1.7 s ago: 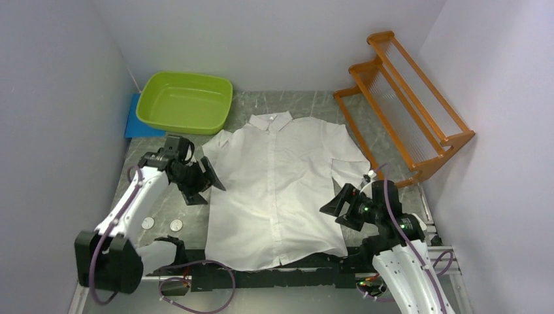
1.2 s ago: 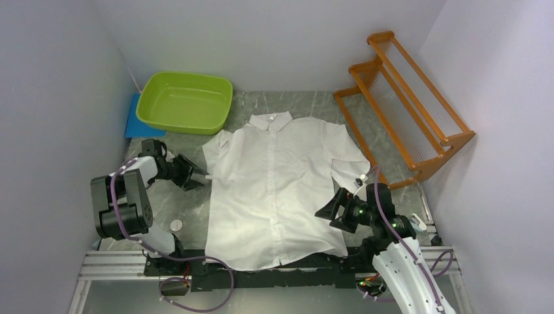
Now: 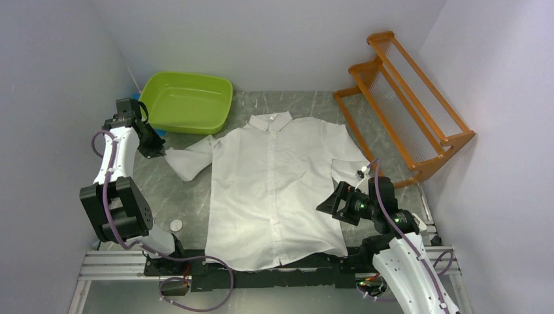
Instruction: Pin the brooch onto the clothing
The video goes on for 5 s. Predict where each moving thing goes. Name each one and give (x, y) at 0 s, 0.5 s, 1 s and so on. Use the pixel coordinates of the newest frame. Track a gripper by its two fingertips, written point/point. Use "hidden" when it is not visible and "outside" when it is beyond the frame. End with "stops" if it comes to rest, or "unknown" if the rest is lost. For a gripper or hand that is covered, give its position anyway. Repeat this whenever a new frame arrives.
robot's left gripper: (164, 154)/(164, 154) (120, 161)/(120, 161) (99, 164)/(122, 152) (158, 164)/(181, 152) (213, 174)/(235, 168) (220, 175)/(242, 171) (218, 177)/(241, 172) (215, 177)/(238, 173) (218, 180)/(241, 176) (203, 189)/(226, 179) (145, 211)/(161, 191)
robot's right gripper: (318, 207)/(333, 215) (319, 204)/(334, 212) (319, 199)/(336, 207) (335, 180)/(356, 190) (348, 182)/(364, 192) (353, 186)/(354, 186) (375, 156)/(375, 156) (390, 147)/(411, 165) (353, 154)/(375, 166) (323, 174)/(341, 183) (303, 180)/(321, 186)

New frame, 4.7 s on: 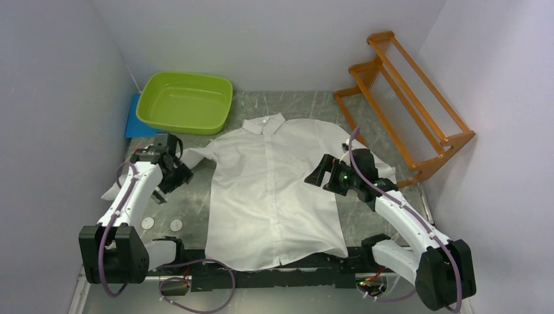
round gold brooch with white back: (148, 223) hidden hidden hidden hidden hidden (158, 216) (180, 204) (190, 199) stops
robot's left gripper: (166, 200)/(186, 183) (135, 218)/(147, 196) (147, 222)/(151, 200) (148, 224)/(148, 203) (141, 224)/(142, 203) (143, 225)/(144, 205) (156, 219)/(158, 199) (181, 205)/(186, 188) (189, 200)/(198, 183) (183, 191)/(190, 183) (191, 196)/(194, 192)

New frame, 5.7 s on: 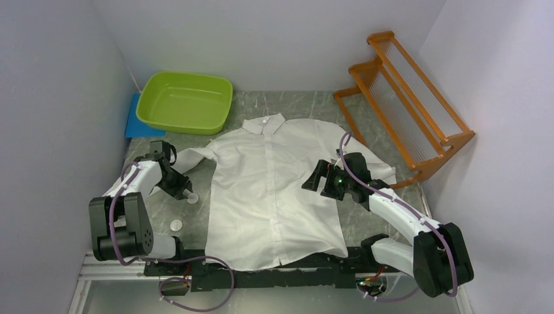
round gold brooch with white back: (192, 198) (192, 198) (192, 198) (193, 195) (194, 194) (194, 194) (193, 193) (195, 185) (217, 182) (254, 184) (275, 186)
robot's left gripper: (187, 197)/(191, 192) (187, 198)/(190, 194) (189, 196)/(189, 196) (188, 188)/(188, 188) (191, 190)/(193, 188) (192, 195)/(195, 192) (195, 194)/(195, 194) (194, 189)/(194, 189) (218, 180)/(218, 180) (263, 185)/(263, 185) (276, 189)/(276, 189)
robot's right gripper: (303, 186)/(321, 192) (303, 186)/(321, 193) (304, 186)/(322, 192) (302, 184)/(320, 190) (294, 186)/(310, 190) (294, 187)/(310, 191) (293, 188)/(310, 192) (293, 187)/(310, 191) (286, 189)/(301, 192) (275, 193)/(287, 195) (276, 193)/(281, 194)

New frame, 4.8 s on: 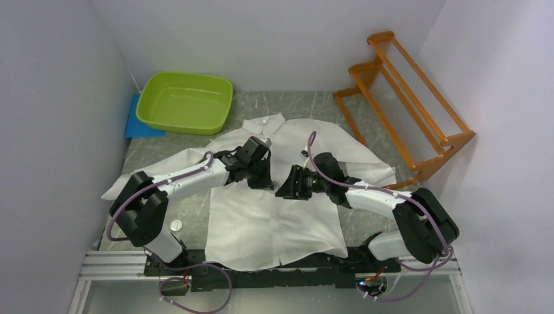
round gold brooch with white back: (274, 186) (277, 187) (278, 187) (286, 174) (296, 160) (288, 169) (284, 173) (280, 175) (278, 177) (277, 181) (277, 183)
robot's left gripper: (273, 188)/(273, 188) (276, 189)/(276, 189) (269, 189)/(279, 188) (248, 187)/(269, 182) (247, 176)/(265, 178) (255, 172)/(267, 178) (269, 172)/(275, 177) (274, 175)/(274, 175) (273, 177)/(273, 177) (273, 181)/(273, 181) (274, 183)/(274, 183)
robot's right gripper: (275, 194)/(283, 196) (276, 190)/(280, 191) (280, 191)/(280, 191) (285, 184)/(285, 184) (299, 164)/(299, 164) (294, 171)/(294, 171) (283, 178)/(283, 178) (281, 179)/(281, 178) (278, 182)/(285, 165) (277, 182)/(283, 169) (276, 182)/(280, 173)

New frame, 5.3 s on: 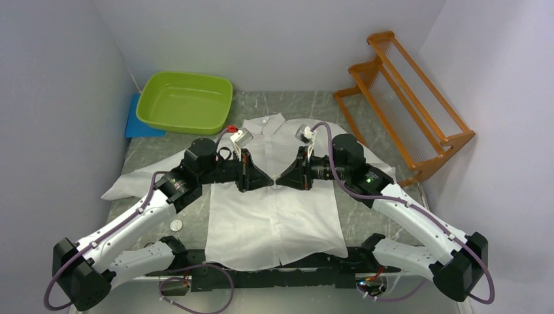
round gold brooch with white back: (276, 182) (277, 185) (270, 169) (264, 167) (265, 172) (267, 178) (271, 177) (279, 173) (287, 169) (292, 168) (293, 169)
robot's left gripper: (273, 182)/(273, 182) (271, 185)/(271, 185) (265, 170)/(265, 170) (261, 167)/(261, 167) (261, 173)/(261, 173) (263, 180)/(263, 180) (263, 181)/(263, 181) (262, 182)/(262, 182) (258, 169)/(255, 194) (254, 162)/(273, 176) (272, 172)/(278, 171)
robot's right gripper: (277, 180)/(278, 178) (279, 186)/(289, 166) (283, 172)/(298, 157) (281, 171)/(294, 163) (272, 176)/(283, 173) (267, 174)/(270, 174) (266, 175)/(268, 176) (266, 176)/(267, 176) (280, 168)/(280, 168) (297, 162)/(297, 162) (297, 164)/(297, 164)

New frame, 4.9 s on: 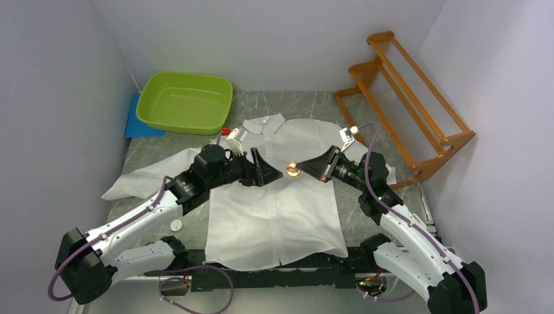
round gold brooch with white back: (293, 170) (292, 166) (292, 166) (292, 166) (292, 167) (292, 172) (296, 165) (307, 149) (291, 151) (280, 148) (277, 152)
robot's left gripper: (268, 172)/(282, 174) (281, 168)/(284, 167) (287, 167)/(287, 167) (287, 167)/(287, 167) (286, 169)/(286, 169) (270, 167)/(279, 168) (240, 154)/(257, 152) (242, 137)/(257, 134) (249, 147)/(260, 146) (257, 154)/(268, 155) (256, 154)/(268, 155)
robot's right gripper: (297, 164)/(297, 164) (296, 161)/(296, 161) (295, 161)/(295, 161) (294, 162)/(296, 164) (294, 167)/(294, 167) (295, 170)/(295, 170) (298, 164)/(298, 164) (312, 148)/(313, 148) (295, 150)/(295, 150) (281, 147)/(281, 147) (279, 151)/(279, 151)

